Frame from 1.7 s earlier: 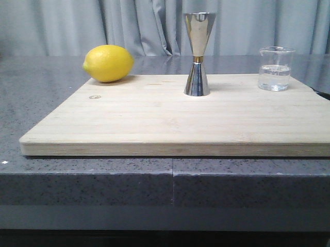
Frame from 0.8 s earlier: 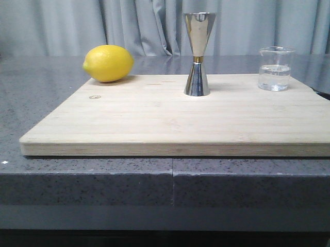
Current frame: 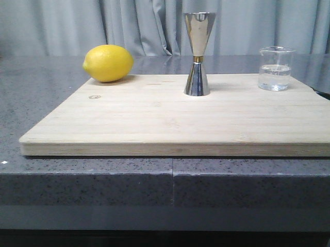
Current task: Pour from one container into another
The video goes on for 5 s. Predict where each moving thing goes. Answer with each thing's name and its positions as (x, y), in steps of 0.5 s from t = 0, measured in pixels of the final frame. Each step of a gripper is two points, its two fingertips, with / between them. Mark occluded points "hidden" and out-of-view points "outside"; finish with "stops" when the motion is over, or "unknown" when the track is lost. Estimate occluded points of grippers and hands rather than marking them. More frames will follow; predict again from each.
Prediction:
robot's left gripper: outside outside outside outside outside outside outside (89, 37)/(96, 34) (124, 36)/(136, 43) (165, 48)/(177, 55) (180, 47)/(194, 52)

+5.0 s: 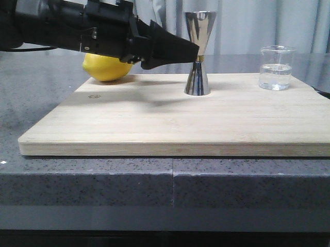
steel double-cone jigger: (199, 54) (199, 54) (199, 54) (199, 54) (199, 54) (199, 54) (199, 53) (200, 53) (203, 51) (206, 42) (207, 36)
robot's left gripper: (180, 47)/(194, 52) (192, 59)/(206, 65) (201, 61)/(215, 67) (205, 57)/(220, 64) (205, 57)/(219, 64) (207, 59)/(217, 63) (209, 60)/(215, 62) (211, 59)/(215, 61) (215, 55)/(219, 57) (217, 50)/(221, 51) (219, 43)/(222, 43)

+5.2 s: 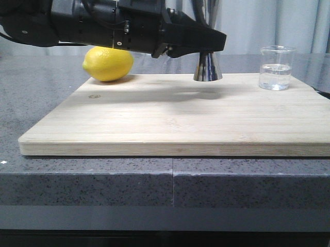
robot's right gripper: outside (294, 62)/(329, 58) (271, 76)/(303, 71) (264, 64)/(294, 60) (257, 74)/(286, 70) (255, 69)/(284, 65) (263, 68)/(292, 65) (261, 63)/(290, 60) (260, 66)/(288, 62) (263, 68)/(284, 65) (262, 69)/(283, 66)

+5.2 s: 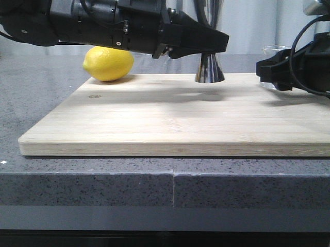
steel double-cone jigger: (209, 36) (209, 39) (211, 41) (211, 44) (211, 46) (211, 46) (211, 46) (212, 46) (212, 49) stops
small clear glass beaker: (276, 68) (276, 29) (277, 0) hidden hidden hidden hidden hidden hidden hidden hidden
robot's left gripper: (222, 42)/(225, 43) (222, 45)/(225, 46) (223, 47)/(227, 48) (224, 52)/(227, 53) (224, 53)/(227, 53) (224, 53)/(227, 54) (224, 53)/(227, 53) (225, 53)/(228, 53) (225, 56)/(228, 57) stops
robot's right gripper: (260, 69)/(282, 65) (262, 28)/(283, 22) outside outside outside outside outside outside outside outside outside

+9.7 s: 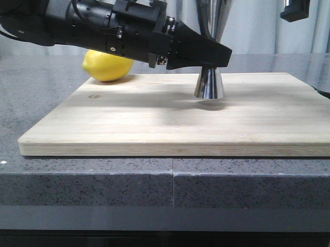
robot's right gripper: outside outside outside outside outside outside outside outside outside outside (263, 13)/(282, 5)

